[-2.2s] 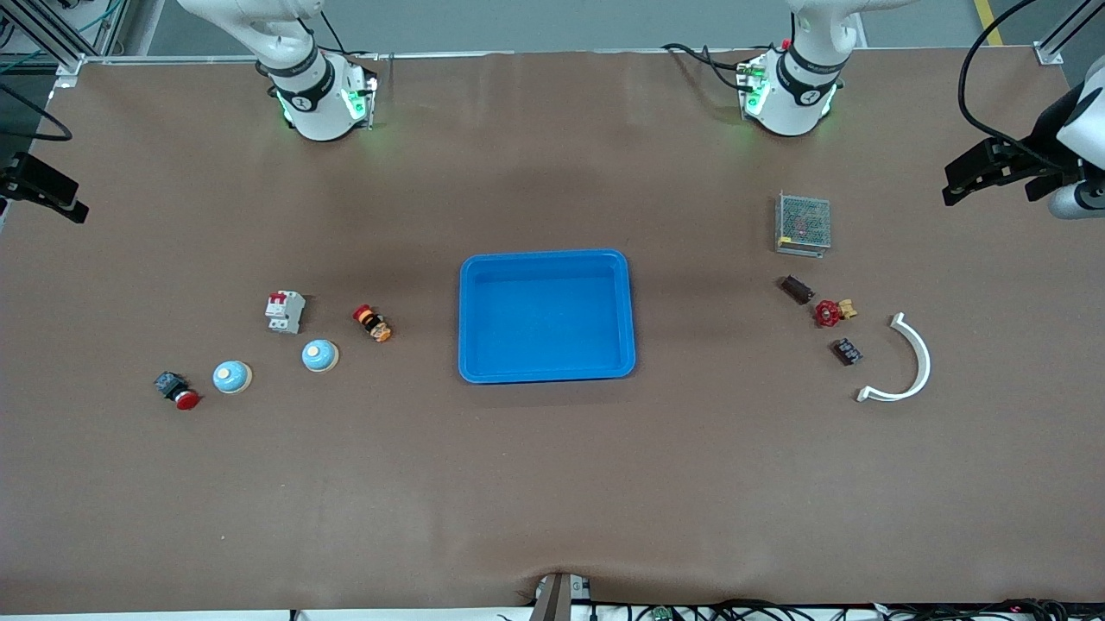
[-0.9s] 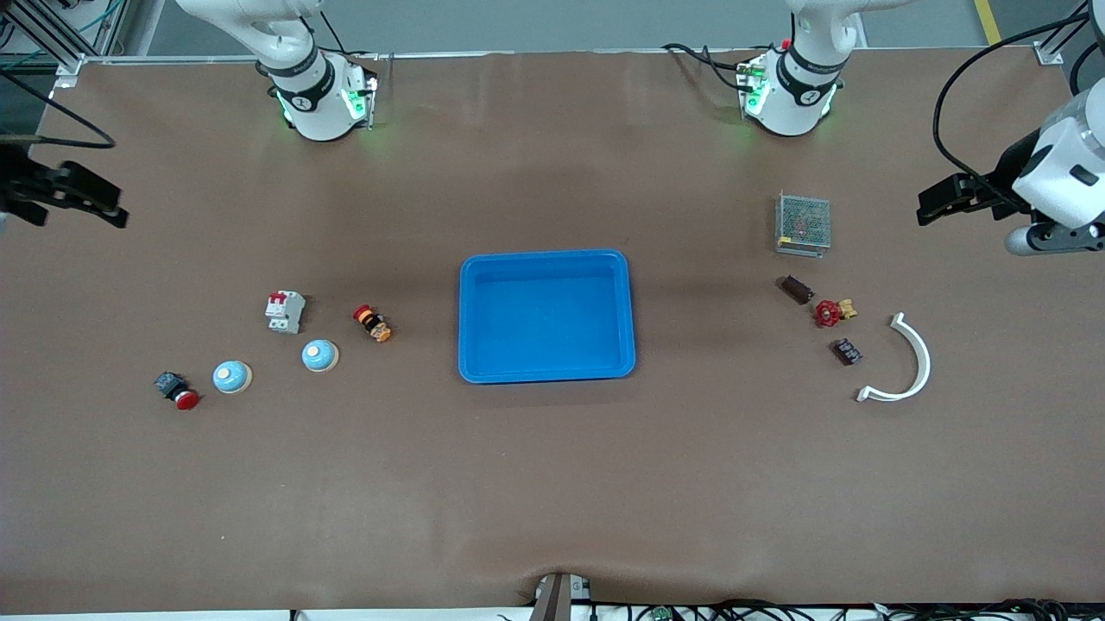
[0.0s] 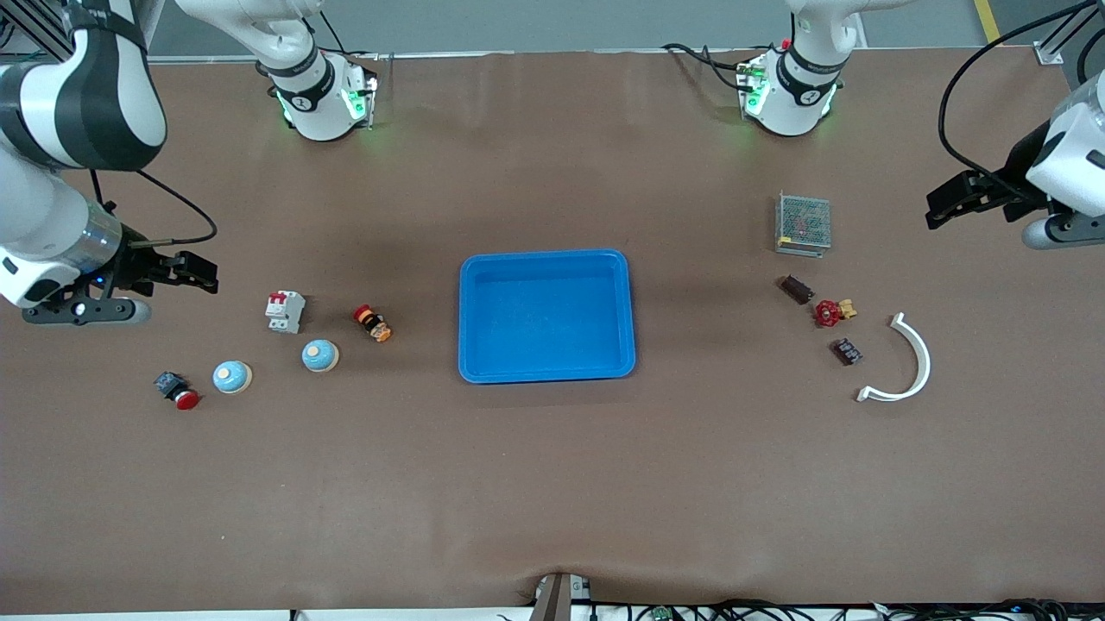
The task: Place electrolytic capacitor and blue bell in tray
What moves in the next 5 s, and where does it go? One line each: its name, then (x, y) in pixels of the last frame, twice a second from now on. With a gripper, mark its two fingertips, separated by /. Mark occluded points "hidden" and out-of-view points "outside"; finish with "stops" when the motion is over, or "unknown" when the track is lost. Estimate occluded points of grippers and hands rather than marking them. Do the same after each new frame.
robot's left gripper: (931, 224)/(1002, 217) (936, 218)/(1012, 211) (946, 205)/(1019, 197) (944, 202)/(1014, 194) (900, 228)/(963, 221) (847, 268)/(897, 255) (814, 281)/(854, 263) (797, 293)/(825, 273) (789, 298)/(811, 280) (791, 295)/(801, 287) (774, 305)/(783, 295)
robot's right gripper: (154, 291)/(214, 288) (154, 297)/(212, 293) (150, 294)/(209, 291) (125, 276)/(188, 272) (107, 265)/(173, 261) (112, 274)/(177, 270) (147, 310)/(205, 305) (176, 342)/(229, 332) (185, 374)/(233, 352) (193, 383)/(236, 357) (208, 389)/(249, 363)

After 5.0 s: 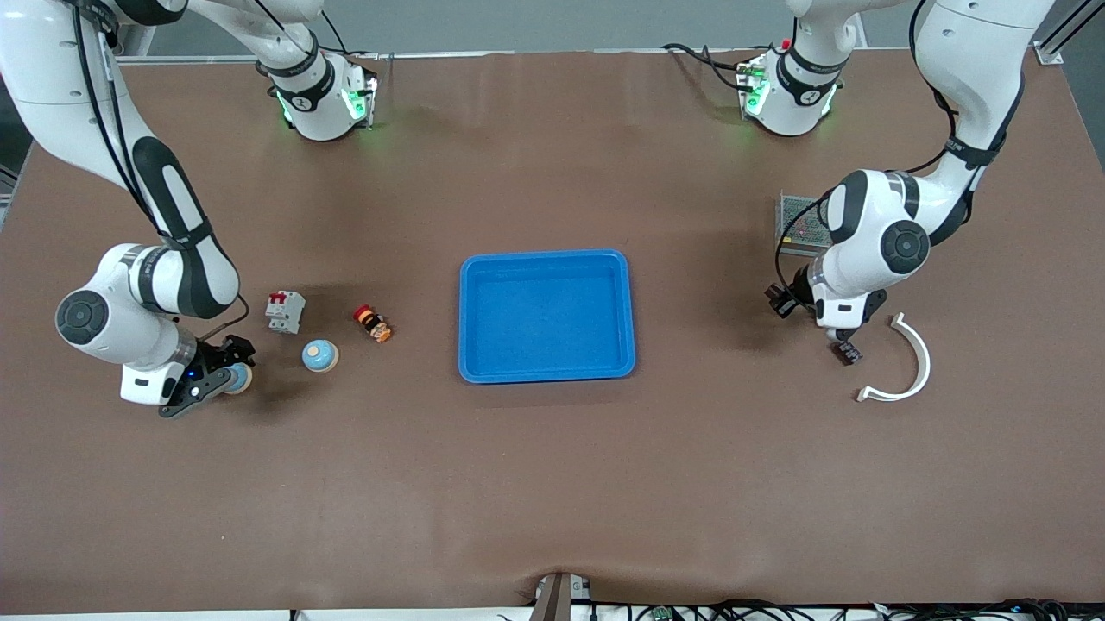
light blue bell: (231, 376) (231, 376) (233, 378) (235, 377) (254, 362) (322, 335) (409, 311) (461, 298) (481, 294) (502, 289) (508, 288)
dark brown cylindrical capacitor: (780, 298) (743, 302) (690, 299) (640, 294) (608, 291) (593, 291) stops
robot's left gripper: (774, 305)/(783, 296) (739, 310)/(748, 299) (686, 300)/(695, 289) (634, 298)/(642, 286) (604, 294)/(610, 281) (590, 292)/(594, 280) (588, 298)/(597, 273) (594, 317)/(609, 277) (637, 337)/(653, 295) (690, 352)/(704, 308) (752, 363)/(765, 320)
robot's right gripper: (208, 389)/(249, 363) (210, 389)/(250, 364) (218, 388)/(246, 370) (224, 387)/(251, 368) (232, 367)/(264, 353) (303, 333)/(339, 330) (398, 299)/(433, 304) (448, 290)/(480, 298) (474, 282)/(505, 289) (491, 282)/(520, 289) (494, 285)/(523, 291)

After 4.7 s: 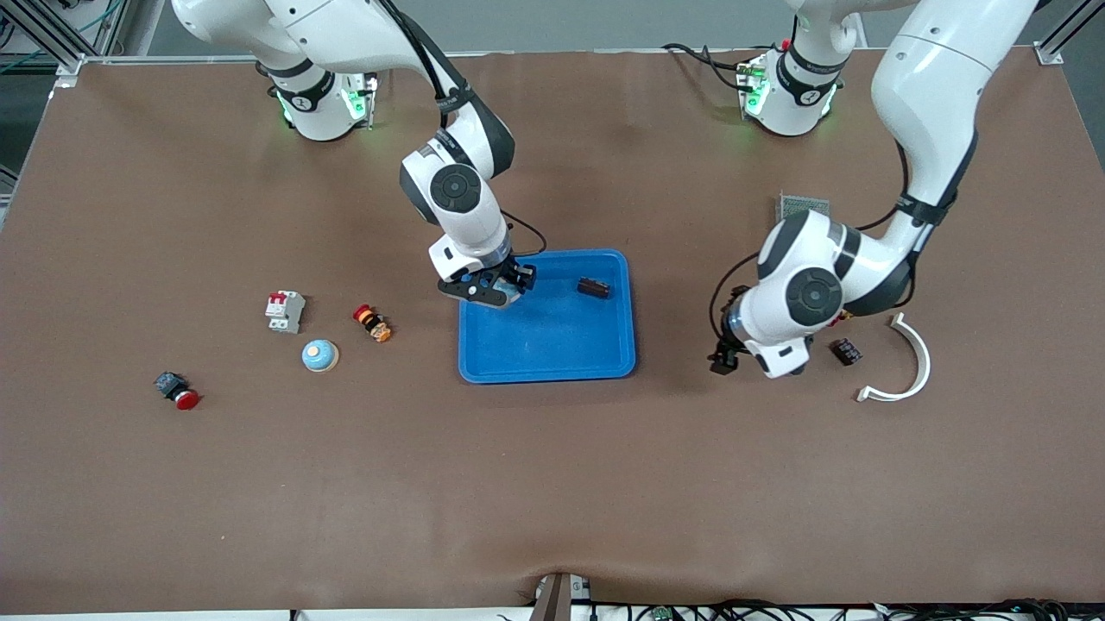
short black capacitor: (846, 350) (846, 350) (846, 350) (846, 350) (845, 354) (843, 358) (835, 363) (807, 369) (759, 369) (697, 357) (638, 346)
robot's left gripper: (712, 358)/(724, 313) (783, 363)/(800, 321) (834, 362)/(860, 325) (835, 355)/(861, 324) (836, 353)/(852, 332) (836, 351)/(846, 339) (830, 359)/(840, 346) (803, 364)/(813, 350) (748, 360)/(757, 345) (687, 347)/(694, 331) (630, 333)/(636, 317)
robot's right gripper: (494, 282)/(523, 289) (497, 285)/(525, 292) (497, 285)/(527, 292) (491, 283)/(532, 292) (467, 283)/(510, 290) (403, 300)/(450, 298) (336, 328)/(384, 317) (295, 344)/(343, 328) (285, 360)/(330, 340) (288, 367)/(332, 347) (293, 369)/(336, 349)

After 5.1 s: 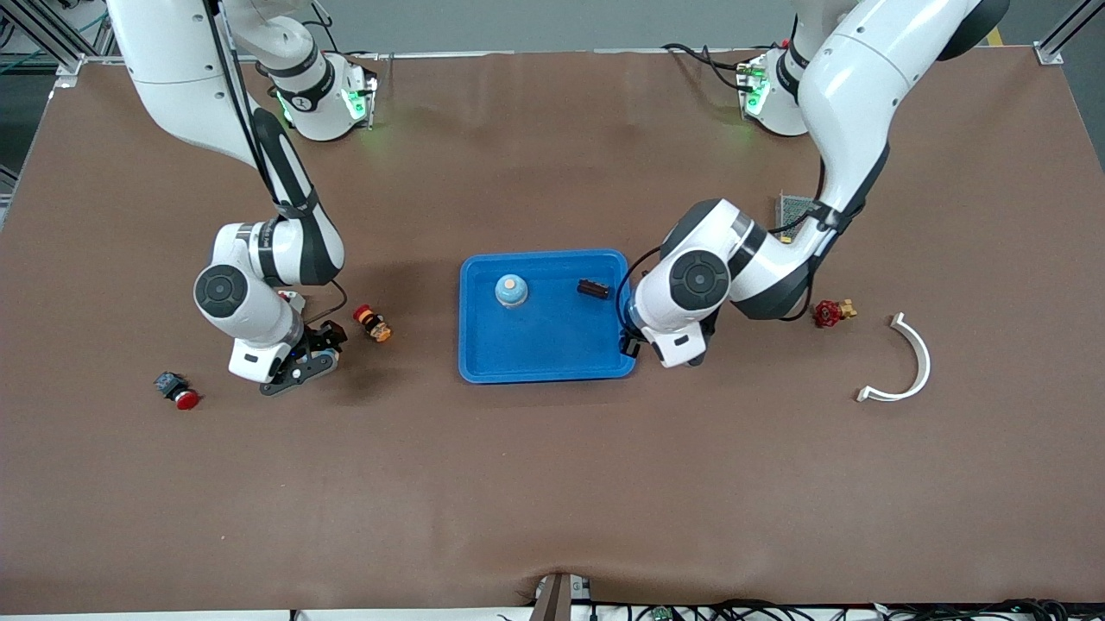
light blue bell: (319, 355) (319, 355) (320, 355) (322, 357) (356, 345) (409, 326) (460, 308) (481, 322) (492, 333) stops
short black capacitor: (630, 345) (606, 345) (597, 340) stops
robot's left gripper: (624, 334)/(629, 317) (597, 339)/(601, 323) (586, 341)/(590, 323) (589, 366)/(598, 322) (628, 371)/(645, 326) (667, 376)/(692, 332) (700, 380)/(734, 340) (739, 358)/(784, 325) (793, 346)/(848, 323) (817, 336)/(878, 319) (832, 326)/(894, 311)
robot's right gripper: (294, 369)/(337, 349) (302, 368)/(343, 348) (306, 367)/(337, 352) (307, 366)/(336, 353) (327, 351)/(356, 339) (384, 322)/(416, 318) (445, 303)/(478, 306) (462, 317)/(495, 321) (475, 326)/(507, 330) (482, 333)/(513, 336) (486, 332)/(520, 336)

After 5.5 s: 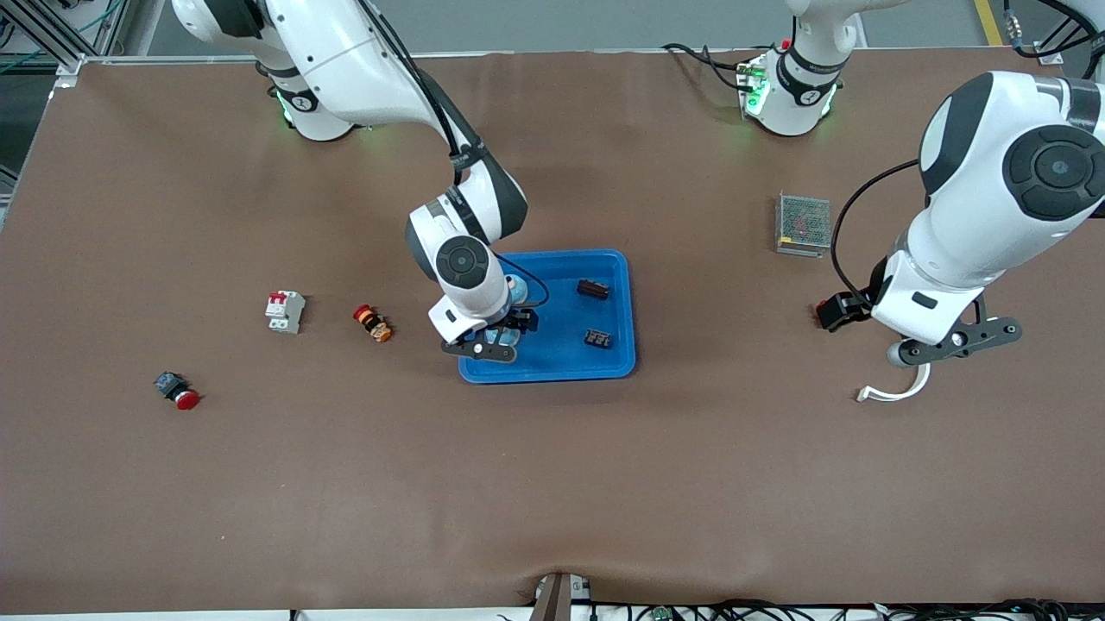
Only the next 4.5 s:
robot's left gripper: (832, 326)/(894, 310) (832, 325)/(895, 309) (831, 324)/(894, 309) (834, 325)/(897, 309) (832, 324)/(896, 308) (827, 309)/(895, 298) (877, 267)/(953, 257) (901, 227)/(974, 223) (911, 206)/(984, 204) (915, 206)/(989, 204)
robot's right gripper: (479, 322)/(523, 328) (437, 283)/(489, 290) (346, 224)/(406, 229) (202, 195)/(268, 194) (74, 214)/(144, 212) (20, 222)/(92, 221) (9, 228)/(81, 229) (13, 229)/(86, 230) (21, 234)/(93, 235) (35, 236)/(108, 237)

